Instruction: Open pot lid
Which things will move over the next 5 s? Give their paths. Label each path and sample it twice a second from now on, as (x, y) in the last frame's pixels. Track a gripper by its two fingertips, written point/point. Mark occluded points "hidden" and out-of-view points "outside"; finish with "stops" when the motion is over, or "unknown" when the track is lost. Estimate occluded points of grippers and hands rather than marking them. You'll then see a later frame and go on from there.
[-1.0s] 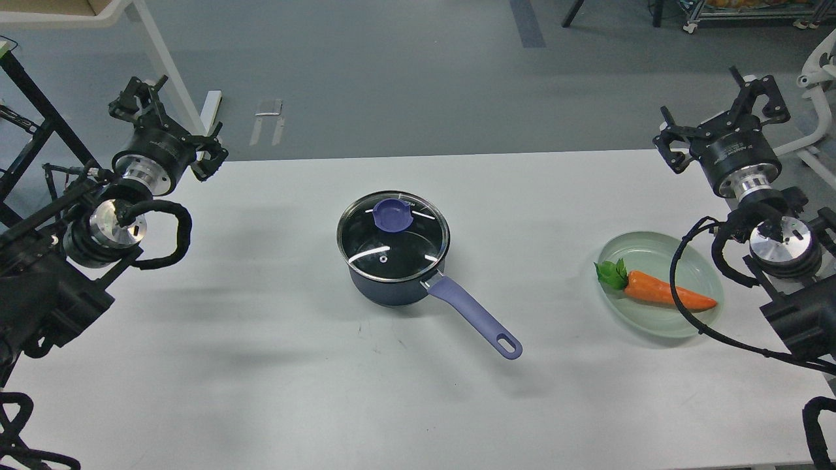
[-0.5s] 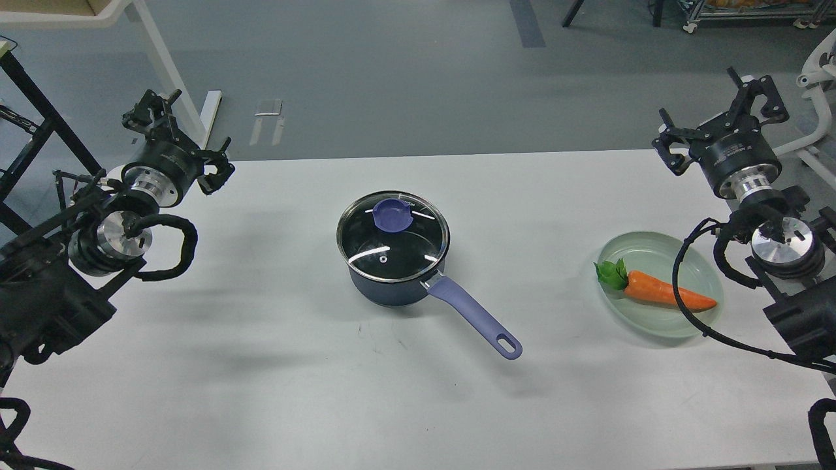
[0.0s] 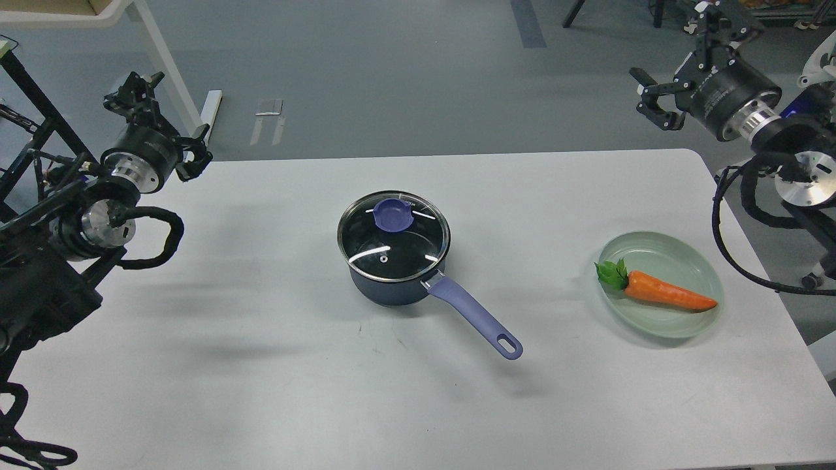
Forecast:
robot's left gripper: (158, 74)/(201, 121) (149, 71)/(193, 118) (155, 70)/(199, 118) (140, 66)/(186, 114) (131, 63)/(178, 111) (212, 38)/(239, 95) (408, 109)/(374, 114) (420, 210)/(385, 181) (421, 220)/(387, 191) (419, 238)/(387, 208) (415, 227)/(396, 209)
robot's right gripper: (683, 1)/(639, 64) (498, 89)/(532, 124) (431, 273)/(473, 256) (451, 321)/(476, 305) (459, 315)/(471, 307) stops

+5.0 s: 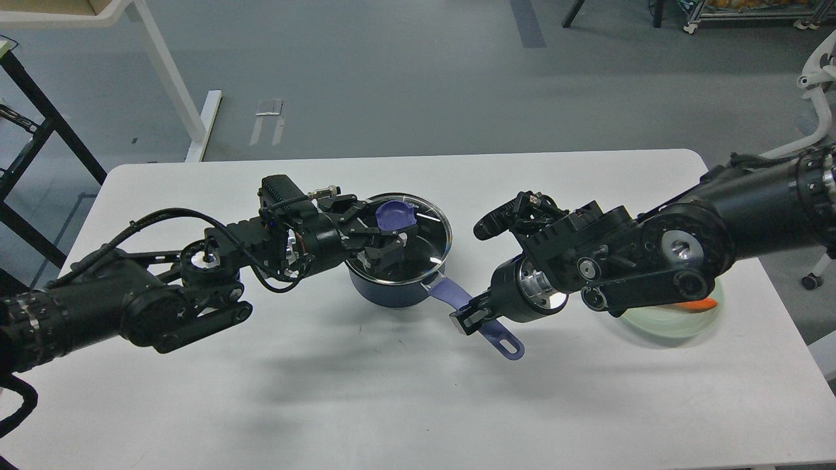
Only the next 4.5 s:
glass lid with blue knob: (398, 238) (393, 226) (275, 245) (194, 270) stops
robot's left gripper: (415, 226)/(396, 209) (404, 203)/(387, 187) (263, 187)/(243, 177) (205, 249)/(184, 241) (212, 252)/(172, 241) (205, 227)/(160, 219) (163, 110)/(129, 134) (151, 63)/(151, 112) (182, 36)/(219, 87) (204, 52)/(250, 95)
robot's right gripper: (459, 314)/(468, 308) (459, 314)/(468, 308) (458, 315)/(467, 309) (460, 312)/(469, 306) (464, 311)/(473, 305) (457, 314)/(480, 300) (448, 295)/(492, 273) (500, 127)/(540, 147) (629, 45)/(626, 99) (681, 41)/(630, 87)

